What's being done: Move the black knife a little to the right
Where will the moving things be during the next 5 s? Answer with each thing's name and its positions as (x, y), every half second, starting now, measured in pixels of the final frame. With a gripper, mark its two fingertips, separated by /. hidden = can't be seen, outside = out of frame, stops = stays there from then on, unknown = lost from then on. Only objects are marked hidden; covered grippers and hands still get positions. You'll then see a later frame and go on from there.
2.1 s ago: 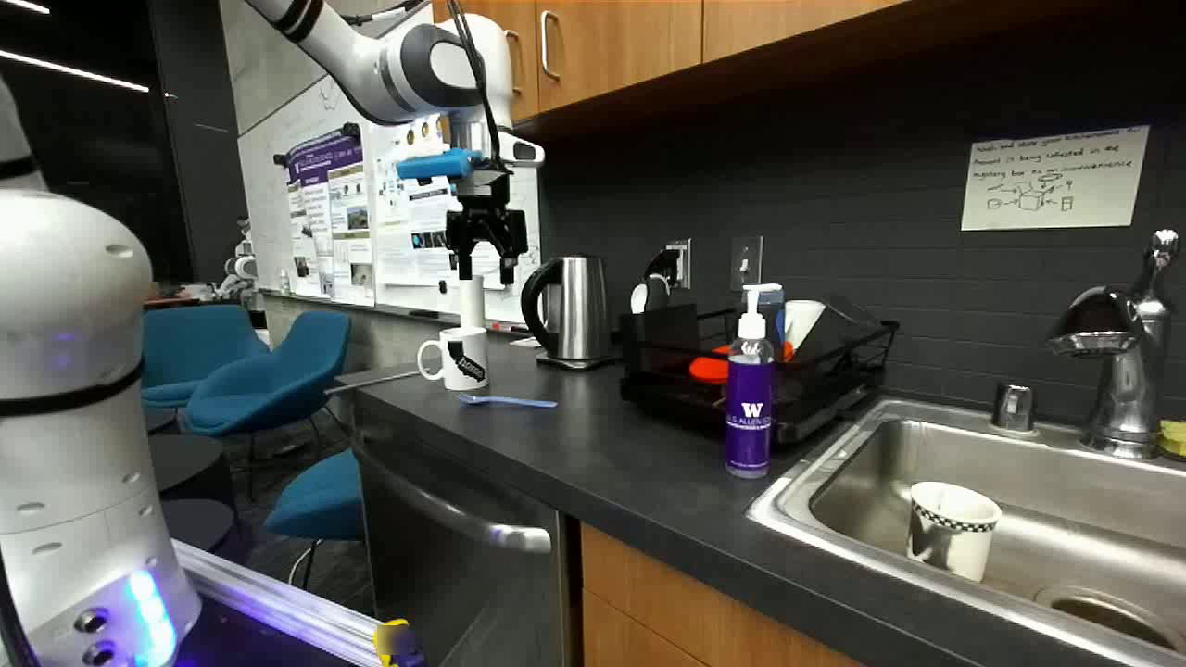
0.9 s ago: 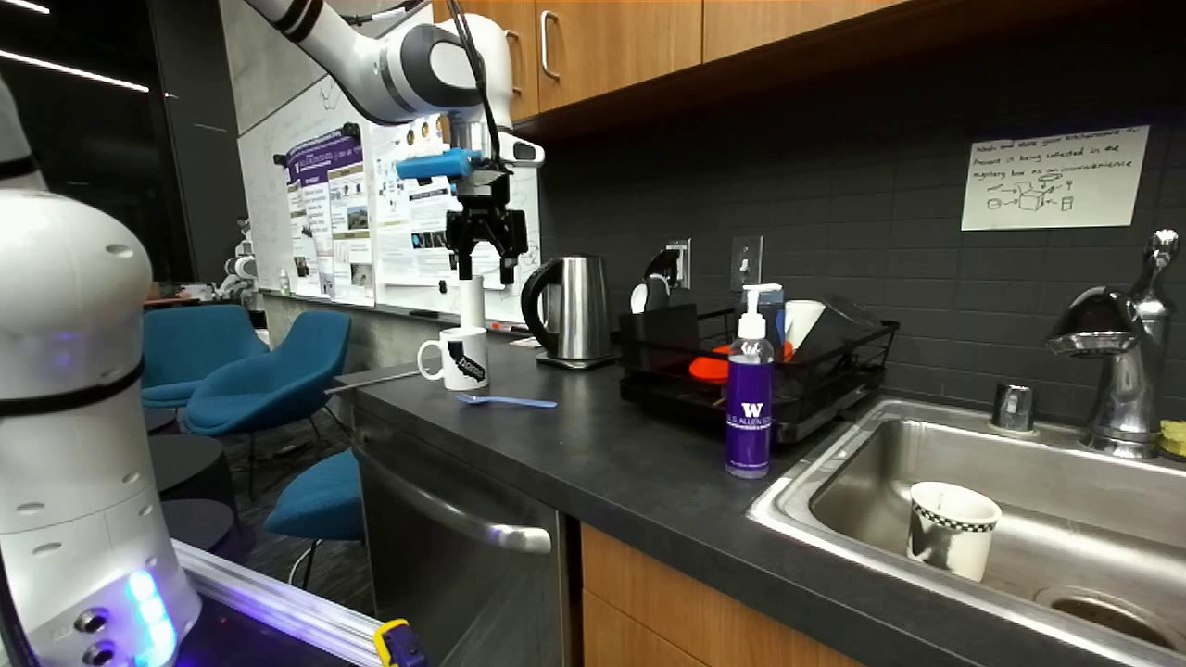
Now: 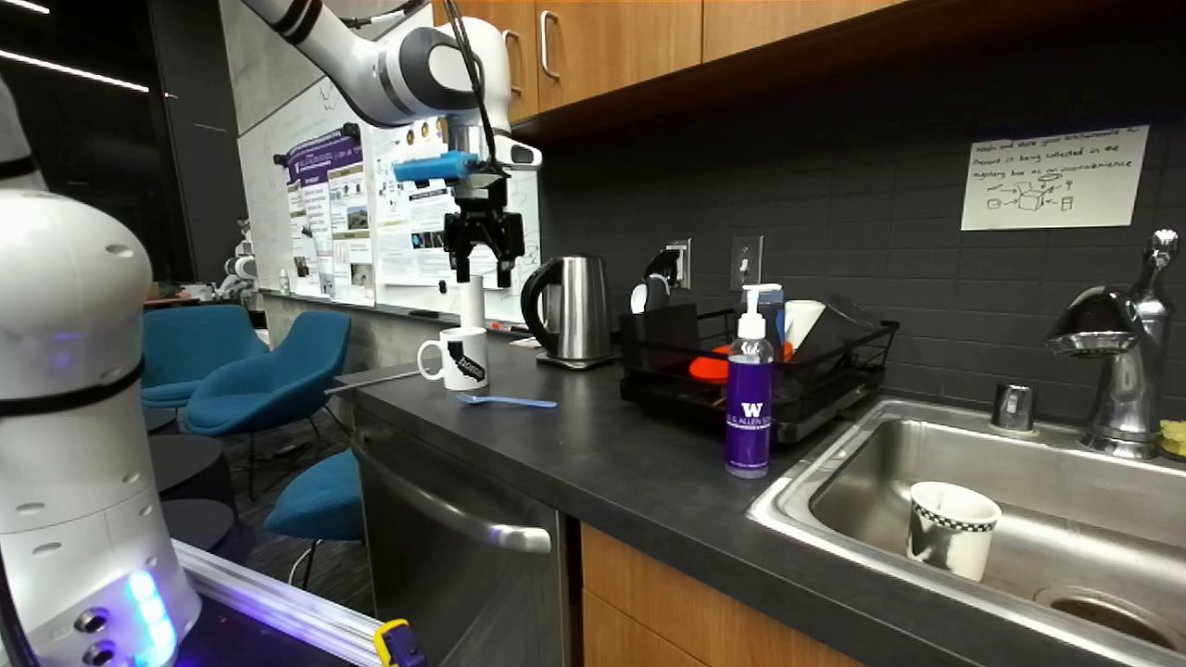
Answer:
black knife: (374, 382) (374, 382) (374, 382) (374, 382) (374, 382) (374, 382) (374, 382) (374, 382) (374, 382) (377, 371) (383, 349)
gripper: (504, 290)/(466, 286) (458, 314)/(425, 310) (385, 333)/(356, 327) (332, 369)/(305, 361) (329, 378)/(305, 369) (353, 380)/(334, 368) (358, 393)/(342, 380) (349, 406)/(336, 397) (338, 408)/(334, 405) (339, 401)/(334, 398) (345, 377)/(340, 374)

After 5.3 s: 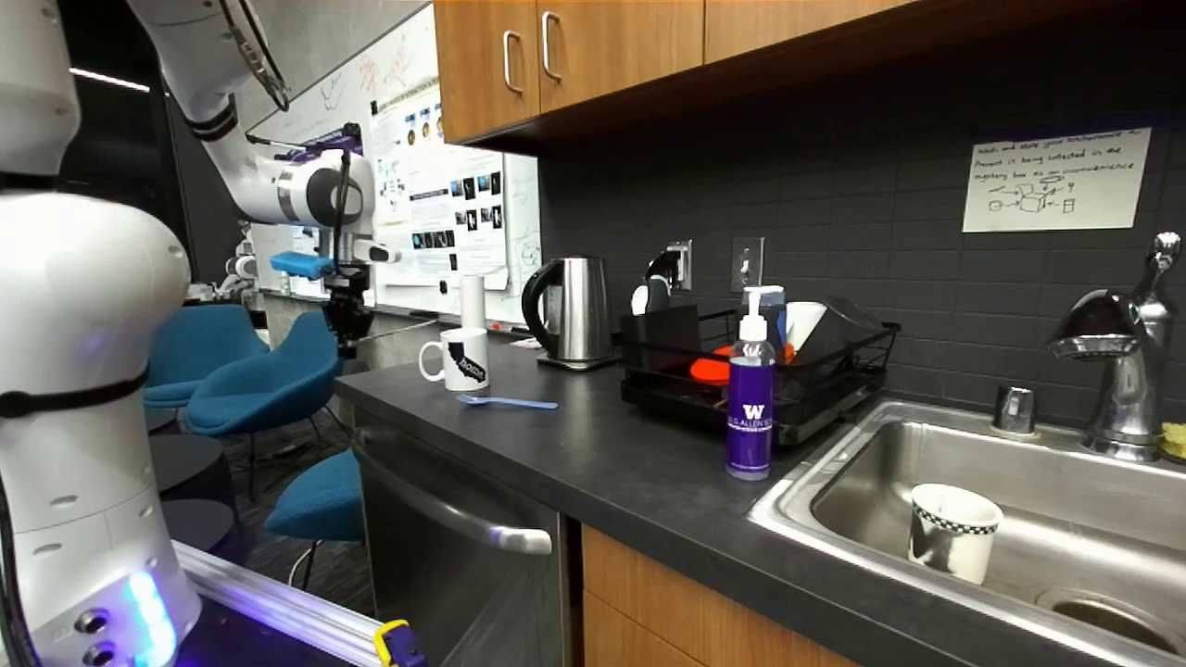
black knife: (387, 333) (380, 325) (373, 317) (396, 310) (420, 304) (439, 298) (452, 309) (460, 331) (473, 345) (486, 355) (502, 359)
gripper: (350, 360)/(344, 357) (354, 342)/(343, 340) (371, 338)/(357, 336) (438, 327)/(425, 326) (470, 324)/(461, 323) (498, 317)/(491, 318) (513, 325)/(508, 327) (519, 350)/(514, 352) (530, 367)/(526, 369) (543, 372)/(540, 375) (560, 374)/(557, 377)

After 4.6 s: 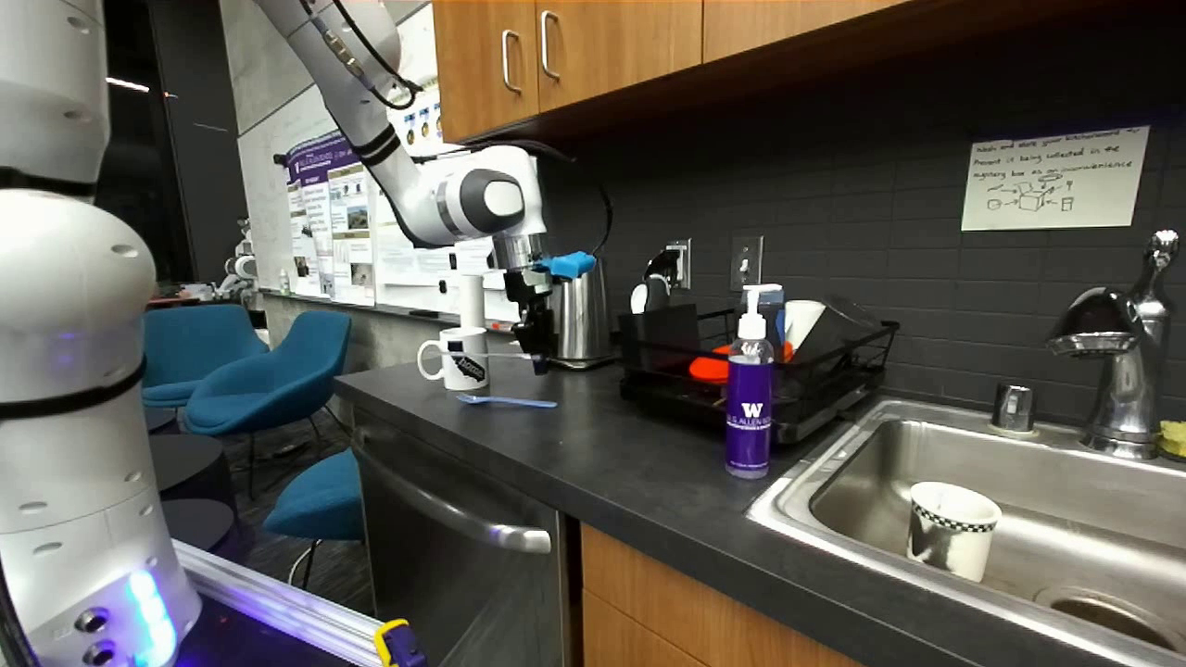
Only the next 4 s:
black knife: (489, 356) (505, 360) (519, 367) (526, 376) (525, 385) stops
gripper: (546, 372)/(543, 376) (563, 374)/(560, 378) (574, 382)/(571, 386) (580, 392)/(577, 395) (581, 373)/(573, 383) (556, 327)/(538, 338) (516, 316)/(483, 322) (486, 309)/(436, 314) (480, 308)/(425, 313)

